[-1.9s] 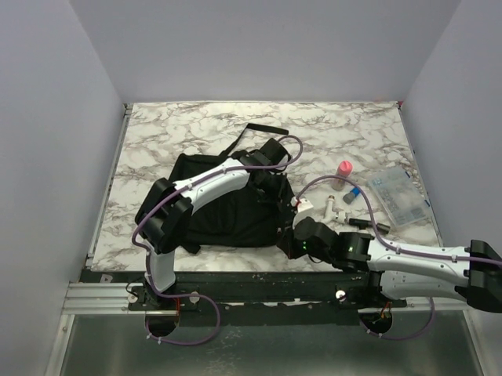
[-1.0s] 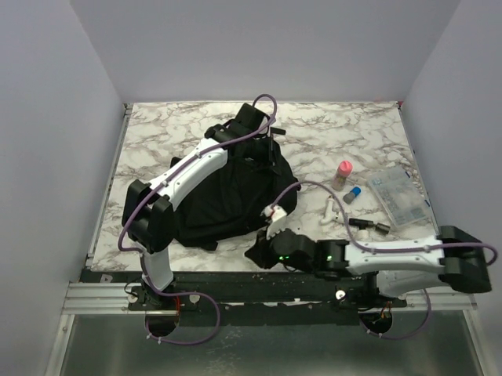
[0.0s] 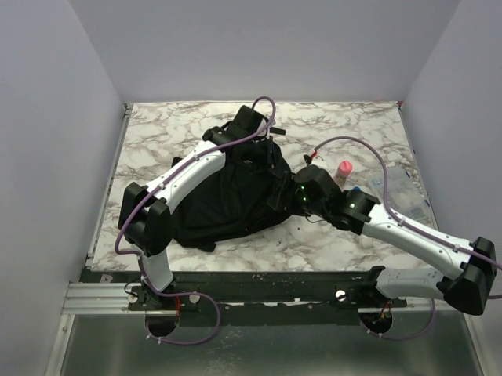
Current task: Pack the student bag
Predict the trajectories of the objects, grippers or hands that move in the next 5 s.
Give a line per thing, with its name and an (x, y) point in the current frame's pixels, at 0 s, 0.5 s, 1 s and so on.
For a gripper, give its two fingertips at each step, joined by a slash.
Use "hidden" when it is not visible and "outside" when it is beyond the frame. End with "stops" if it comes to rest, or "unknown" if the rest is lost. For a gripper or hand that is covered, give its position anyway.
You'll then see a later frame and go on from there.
robot's left gripper: (281, 176)/(281, 176) (275, 184)/(284, 183) (258, 201)/(272, 204) (269, 212)/(276, 214) (272, 214)/(274, 215) (273, 213)/(276, 214) (272, 212)/(276, 213) (271, 212)/(277, 213) (269, 209)/(275, 210) stops
robot's right gripper: (268, 200)/(286, 204) (283, 206)/(283, 206) (281, 205)/(281, 205) (279, 205)/(279, 205) stops

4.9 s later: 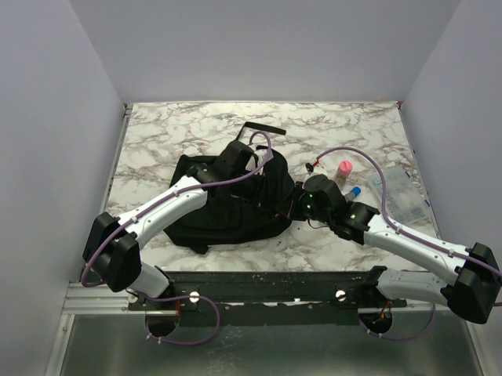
robot's left gripper: (270, 209)/(273, 209) (275, 210)/(276, 210) (265, 228)/(265, 228) (241, 241)/(241, 241) (220, 233)/(241, 230) (198, 202)/(223, 196) (194, 206)/(218, 200) (194, 215)/(218, 210) (207, 205)/(229, 199) (211, 208)/(230, 199) (223, 170)/(236, 163)
robot's right gripper: (277, 207)/(277, 207) (277, 207)/(277, 207) (282, 206)/(282, 206) (289, 204)/(289, 204) (288, 226)/(290, 227) (284, 199)/(309, 202) (228, 192)/(252, 192) (228, 201)/(233, 201) (243, 204)/(243, 204) (248, 207)/(248, 207) (247, 207)/(247, 207)

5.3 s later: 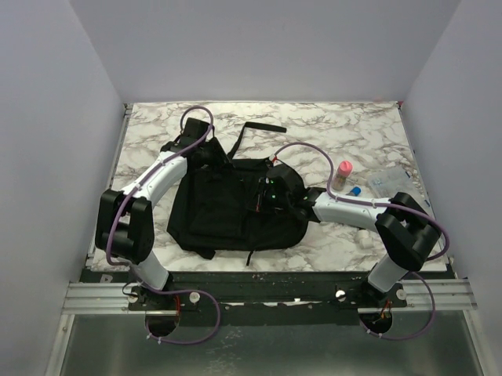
black backpack: (237, 205) (237, 205) (237, 205) (237, 205) (237, 205) (240, 209) (242, 212) (243, 211) (245, 210) stops
robot's left gripper: (222, 176)/(234, 167) (224, 166)/(234, 157) (225, 171)/(233, 165) (224, 178)/(231, 172) (228, 179)/(230, 177) (234, 177)/(234, 177) (240, 182)/(240, 182) (240, 189)/(240, 189) (238, 225)/(238, 225) (237, 238)/(237, 238) (241, 245)/(243, 244)
robot's right gripper: (247, 207)/(247, 207) (247, 207)/(247, 207) (247, 207)/(247, 207) (247, 207)/(247, 207) (247, 207)/(247, 207) (242, 199)/(246, 200) (244, 191)/(251, 192) (251, 189)/(251, 189) (252, 185)/(252, 185) (250, 184)/(250, 184) (249, 202)/(261, 202)

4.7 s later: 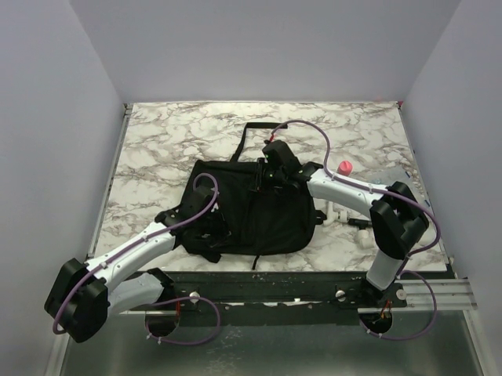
robot's left gripper: (239, 241)/(239, 241) (238, 246)/(246, 242) (237, 215)/(253, 211) (234, 208)/(258, 209) (230, 209)/(245, 211) (229, 209)/(253, 213) (234, 211)/(258, 213) (242, 214)/(251, 215) (235, 203)/(235, 203) (240, 197)/(240, 197) (242, 199)/(242, 199)
robot's right gripper: (250, 187)/(256, 188) (256, 207)/(261, 207) (259, 208)/(259, 208) (260, 209)/(260, 209) (260, 209)/(260, 209) (260, 210)/(260, 210) (260, 210)/(260, 210) (262, 210)/(262, 210) (265, 204)/(265, 204) (326, 156)/(350, 164) (333, 165)/(355, 171)

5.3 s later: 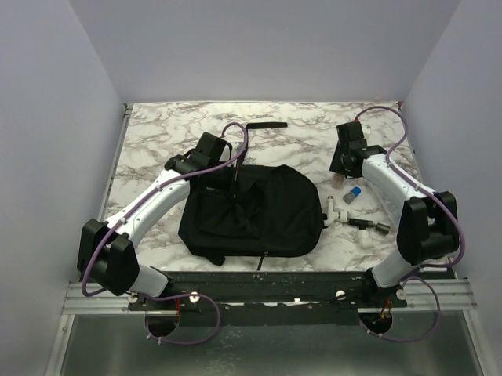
pink-capped tube: (340, 175) (337, 157) (268, 194) (258, 197) (251, 202) (249, 201) hidden (240, 200) stops
small grey cylinder with blue cap: (352, 195) (352, 195) hidden hidden hidden hidden hidden hidden (352, 195) (352, 195) (341, 191)
robot's right gripper: (337, 169)/(348, 172) (335, 153)/(346, 157) (273, 189)/(278, 194) (253, 202)/(259, 206) (247, 198)/(257, 206) (248, 197)/(249, 198) (260, 186)/(266, 189) (334, 176)/(351, 186) (345, 193)/(363, 207) (345, 196)/(360, 206) (339, 193)/(345, 196)

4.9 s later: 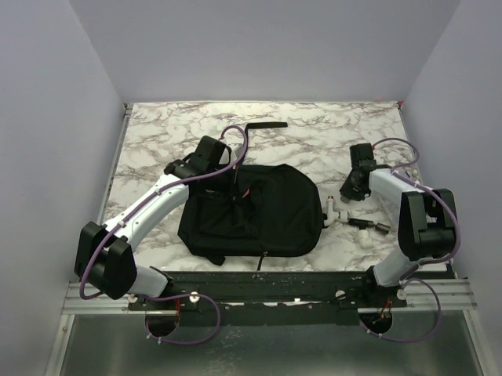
small grey cylinder with blue cap: (349, 195) (307, 176) (250, 208) (242, 207) hidden (247, 212) (248, 211) hidden hidden hidden (247, 209)
robot's left gripper: (242, 200)/(242, 200) (241, 198)/(241, 198) (239, 196)/(239, 196) (237, 195)/(237, 195) (237, 196)/(237, 196) (239, 198)/(245, 199) (225, 211)/(241, 209) (211, 235)/(222, 224) (217, 245)/(226, 228) (227, 246)/(233, 231) (228, 236)/(228, 236)
robot's right gripper: (345, 194)/(350, 197) (303, 179)/(309, 180) (247, 210)/(250, 211) (232, 203)/(235, 206) (230, 206)/(246, 211) (247, 209)/(263, 204) (244, 242)/(248, 221) (233, 238)/(234, 221) (232, 221)/(232, 221) (230, 222)/(230, 222) (235, 213)/(235, 213)

